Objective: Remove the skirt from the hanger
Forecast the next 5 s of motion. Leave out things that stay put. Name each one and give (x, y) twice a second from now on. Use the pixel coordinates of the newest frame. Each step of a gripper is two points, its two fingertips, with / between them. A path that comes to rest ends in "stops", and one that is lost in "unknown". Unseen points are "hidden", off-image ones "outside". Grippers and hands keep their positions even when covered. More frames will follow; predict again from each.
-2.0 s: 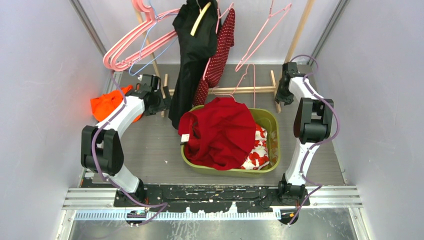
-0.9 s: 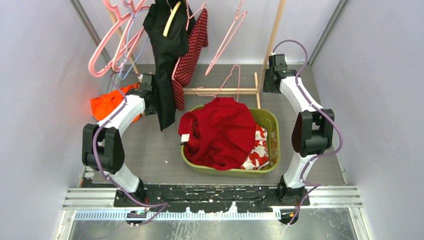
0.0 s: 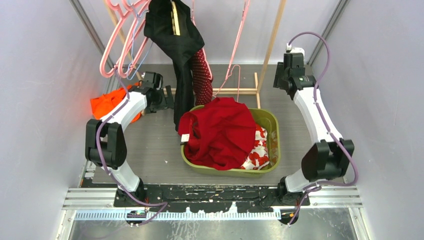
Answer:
pink wire hanger: (227, 91) (227, 91) (227, 91) (228, 91) (230, 91) (234, 91) (238, 90) (244, 87) (258, 80) (271, 70) (284, 63)
red polka-dot skirt: (201, 66) (201, 62) (199, 60) (198, 59) (202, 57) stops
green laundry basket: (230, 140) (230, 140) (230, 140) (230, 140) (230, 140) (230, 140) (231, 143) (234, 150) stops
robot's left gripper: (156, 112)/(172, 108) (156, 115)/(172, 111) (153, 115)/(170, 111) (152, 116)/(169, 112) (152, 114)/(169, 111) (152, 113)/(169, 109) (152, 114)/(169, 110) (151, 119)/(168, 115) (151, 119)/(168, 115) (152, 109)/(170, 106) (181, 111)/(197, 113)
robot's right gripper: (280, 83)/(291, 85) (257, 89)/(267, 88) (242, 88)/(251, 87) (238, 85)/(247, 85) (239, 88)/(245, 88) (244, 92)/(244, 92) (248, 88)/(248, 88) (257, 89)/(257, 89) (271, 81)/(271, 81) (289, 64)/(289, 64) (300, 59)/(300, 59)

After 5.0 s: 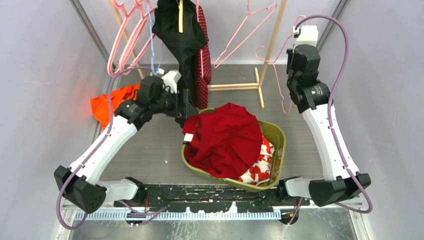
pink wire hanger: (284, 63) (279, 57) (268, 53) (255, 48) (245, 36) (238, 30) (234, 36) (212, 36) (202, 63) (215, 40) (226, 37)
robot's left gripper: (181, 109)/(196, 111) (170, 122)/(187, 124) (167, 102)/(187, 107) (194, 87)/(212, 95) (208, 71)/(226, 80) (214, 73)/(229, 81) (225, 80)/(225, 81) (210, 72)/(210, 72) (189, 106)/(189, 106) (203, 77)/(204, 78) (212, 77)/(212, 77)
robot's right gripper: (300, 59)/(300, 59) (297, 55)/(297, 55) (288, 53)/(288, 53) (278, 48)/(278, 48) (268, 35)/(268, 35) (261, 29)/(261, 29) (262, 33)/(263, 33) (269, 46)/(277, 48) stops

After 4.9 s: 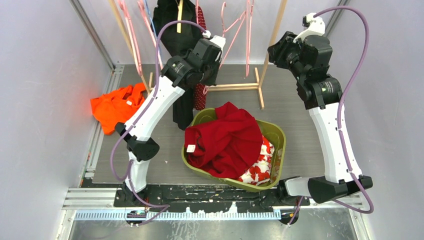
pink wire hanger: (227, 38) (220, 28) (213, 17) (213, 15) (214, 16) (213, 22) (211, 28) stops
robot's left gripper: (211, 78)/(212, 78) (216, 68)/(217, 68) (210, 54)/(211, 54) (211, 54)/(212, 54) (204, 59)/(223, 64) (197, 53)/(218, 59) (180, 68)/(202, 75) (165, 75)/(188, 85) (176, 70)/(194, 78) (169, 47)/(187, 56) (179, 45)/(194, 51)
robot's right gripper: (270, 48)/(278, 50) (269, 48)/(277, 50) (268, 49)/(275, 51) (267, 47)/(273, 50) (266, 47)/(272, 49) (264, 50)/(271, 52) (263, 52)/(270, 53) (258, 54)/(265, 55) (252, 54)/(258, 55) stops

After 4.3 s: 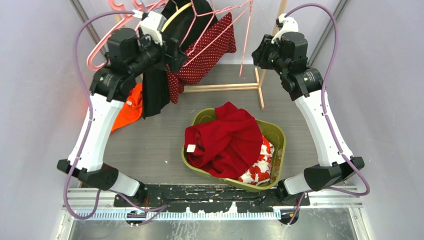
pink wire hanger: (195, 34) (194, 34) (193, 34) (194, 34) (194, 34) (193, 34) (192, 34) (191, 33) (188, 30) stops
robot's left gripper: (168, 48)/(188, 56) (179, 47)/(195, 55) (171, 38)/(186, 43) (180, 42)/(192, 45) (182, 43)/(194, 46) (181, 42)/(193, 45) (174, 39)/(186, 41) (175, 42)/(187, 44) (182, 48)/(182, 48) stops

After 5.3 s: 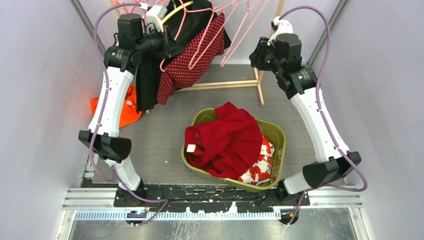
red polka-dot skirt: (190, 58) (191, 58) (196, 48) (200, 44) (200, 44) (196, 46) (194, 48) (193, 49) (191, 50) (185, 53) (171, 73)
pink wire hanger: (185, 32) (185, 33) (189, 25) (190, 23) (188, 23) (186, 24) (183, 26) (181, 28) (179, 30) (173, 34) (161, 47)
robot's left gripper: (182, 48)/(183, 48) (179, 58)/(179, 58) (183, 44)/(184, 45) (186, 42)/(187, 43) (184, 40)/(184, 40) (180, 40)/(181, 40) (176, 39)/(176, 39) (174, 40)/(175, 40) (172, 48)/(173, 48) (166, 51)/(167, 51) (151, 69)/(152, 69)
robot's right gripper: (251, 57)/(257, 57) (249, 57)/(256, 57) (249, 57)/(255, 57) (248, 58)/(254, 59) (246, 62)/(253, 62) (246, 64)/(252, 65) (246, 68)/(252, 69) stops

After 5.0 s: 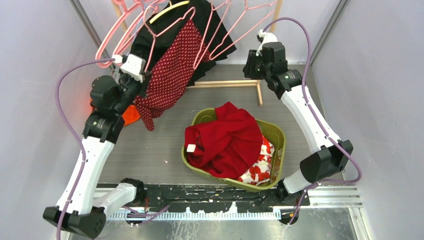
red polka-dot skirt: (170, 75) (150, 85) (158, 97) (155, 98) (153, 99) (153, 103) stops
pink wire hanger: (160, 48) (139, 58) (147, 68) (145, 68) (144, 70) stops
robot's left gripper: (149, 72)/(150, 72) (126, 90)/(127, 91) (135, 100)/(135, 100) (133, 103)/(134, 103) stops
robot's right gripper: (244, 70)/(250, 70) (221, 77)/(227, 75) (200, 92)/(207, 88) (184, 85)/(193, 80) (180, 84)/(192, 74) (184, 81)/(199, 66) (184, 71)/(199, 56) (179, 85)/(189, 68) (179, 76)/(186, 64) (179, 79)/(185, 68) (176, 78)/(178, 73)

